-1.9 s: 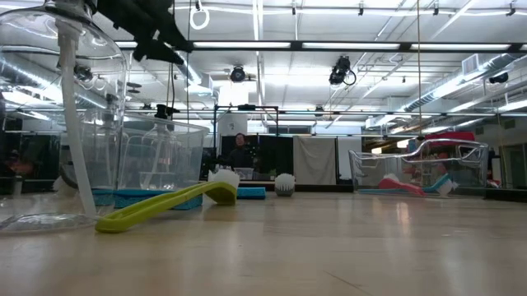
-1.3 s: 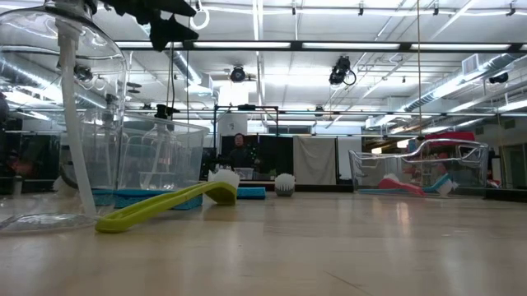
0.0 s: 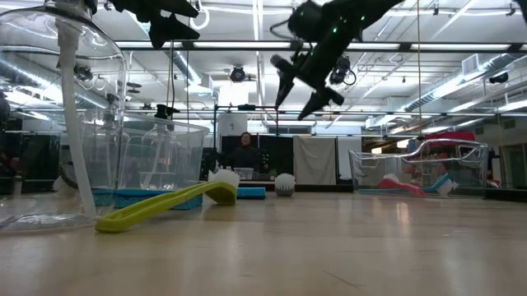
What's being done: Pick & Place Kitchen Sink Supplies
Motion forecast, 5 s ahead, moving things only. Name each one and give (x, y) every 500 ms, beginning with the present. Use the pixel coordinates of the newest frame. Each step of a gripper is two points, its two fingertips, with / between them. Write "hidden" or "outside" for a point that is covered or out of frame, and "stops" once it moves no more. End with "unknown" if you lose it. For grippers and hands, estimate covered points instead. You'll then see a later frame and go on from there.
gray dish brush with white bristles: (285, 186) (285, 186) (285, 186) (285, 186) (285, 186) (285, 186) (290, 186) (293, 184) (296, 148) (329, 94) (373, 79)
robot's right gripper: (275, 107)/(297, 119) (274, 144)/(299, 153) (275, 173)/(300, 178) (274, 179)/(299, 184) (273, 186)/(298, 189) (276, 187)/(294, 190) (281, 188)/(288, 190) (282, 188)/(286, 189) (280, 151)/(284, 153) (315, 95)/(319, 97) (360, 86)/(364, 87)

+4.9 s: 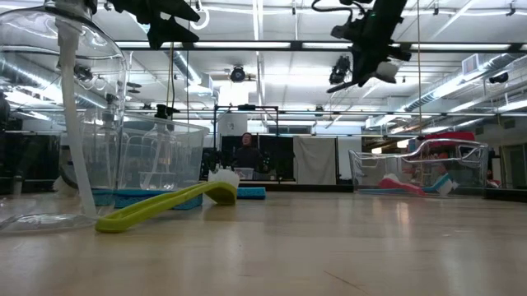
gray dish brush with white bristles: (368, 77) (392, 85) (408, 118) (408, 145) (409, 165) (412, 177) (414, 184) stops
robot's left gripper: (199, 40)/(200, 21) (199, 40)/(200, 21) (199, 40)/(200, 21) (199, 41)/(200, 21) (199, 40)/(200, 21) (199, 40)/(200, 21) (199, 40)/(199, 21) (199, 40)/(199, 21) (199, 40)/(200, 21) (199, 40)/(199, 21) (211, 44)/(212, 26)
robot's right gripper: (354, 85)/(358, 85) (378, 93)/(382, 93) (397, 130)/(400, 130) (399, 153)/(401, 152) (393, 169)/(396, 167) (399, 174)/(410, 168) (390, 137)/(403, 133) (384, 101)/(393, 108) (349, 41)/(351, 59) (325, 21)/(325, 42) (321, 22)/(321, 43)

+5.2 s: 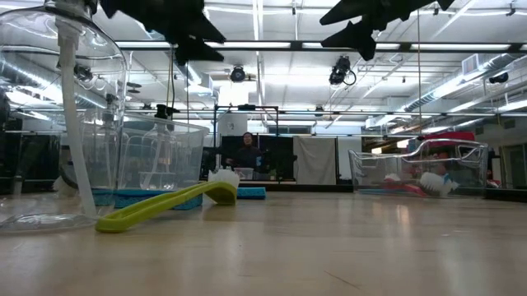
blue sponge: (249, 193) (249, 193) (249, 193) (249, 193) (250, 193) (252, 191) (254, 181) (257, 142) (261, 102) (268, 73) (273, 55)
robot's left gripper: (225, 61)/(226, 45) (240, 121)/(239, 113) (244, 162)/(245, 159) (243, 184)/(246, 183) (242, 195)/(245, 194) (242, 195)/(244, 194) (243, 194)/(243, 194) (248, 174)/(248, 174) (257, 111)/(257, 111) (270, 52)/(270, 52) (266, 54)/(266, 54)
robot's right gripper: (321, 23)/(322, 44) (321, 23)/(322, 44) (322, 26)/(323, 46) (323, 26)/(323, 47) (322, 29)/(324, 49) (322, 29)/(324, 49) (322, 29)/(324, 48) (321, 26)/(323, 46) (319, 28)/(321, 46) (315, 33)/(322, 49) (313, 47)/(325, 67)

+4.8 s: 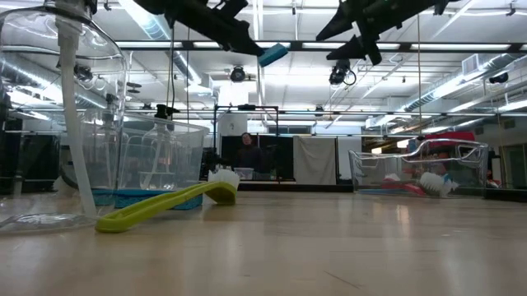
blue sponge: (273, 55) (273, 58) (273, 67) (277, 78) (277, 80) (274, 86) (274, 88) (273, 89) (271, 90) (268, 94) (267, 95)
robot's left gripper: (265, 54)/(265, 54) (266, 58)/(267, 58) (268, 63)/(268, 63) (274, 77)/(274, 77) (274, 79)/(274, 79) (271, 82)/(271, 82) (270, 84)/(270, 85) (270, 86)/(270, 86) (269, 87)/(269, 87) (265, 92)/(265, 92) (265, 92)/(265, 92)
robot's right gripper: (316, 40)/(326, 58) (304, 57)/(315, 81) (301, 52)/(311, 80) (294, 56)/(305, 84) (278, 71)/(290, 99) (276, 72)/(288, 100) (276, 70)/(287, 98) (272, 72)/(283, 100) (267, 76)/(278, 104) (266, 77)/(277, 105) (269, 84)/(274, 99)

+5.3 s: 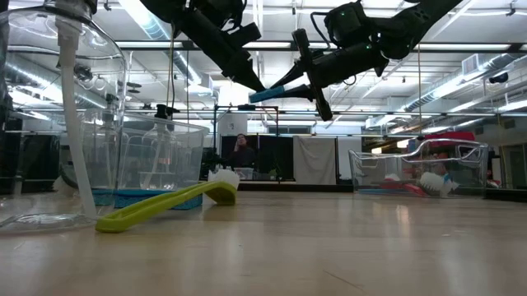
blue sponge: (267, 95) (267, 94) (267, 94) (267, 89) (283, 53) (343, 16) (434, 5) hidden hidden hidden hidden
robot's left gripper: (265, 92)/(265, 92) (265, 92)/(265, 92) (266, 91)/(267, 91) (264, 81)/(268, 80) (254, 47)/(258, 45) stops
robot's right gripper: (270, 88)/(273, 95) (272, 91)/(272, 92) (272, 91)/(272, 92) (270, 87)/(271, 89) (283, 52)/(283, 53) (341, 22)/(341, 23) outside outside outside outside outside

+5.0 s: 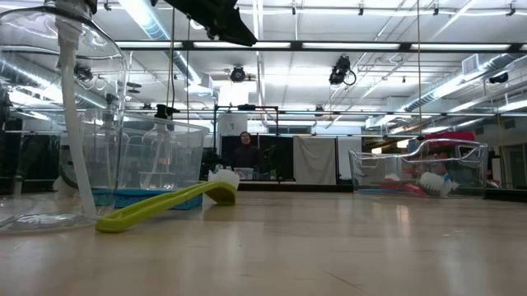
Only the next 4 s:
robot's left gripper: (253, 45)/(257, 42) (253, 45)/(257, 42) (255, 44)/(259, 40) (254, 47)/(258, 43) (255, 47)/(258, 43) (230, 67)/(226, 58) (185, 86)/(177, 75) (134, 138)/(118, 128) (112, 177)/(96, 176)
robot's right gripper: outside outside outside outside (437, 60)/(423, 73) (346, 62)/(341, 69) (341, 65)/(336, 75) (340, 68)/(335, 77) (337, 75)/(334, 82)

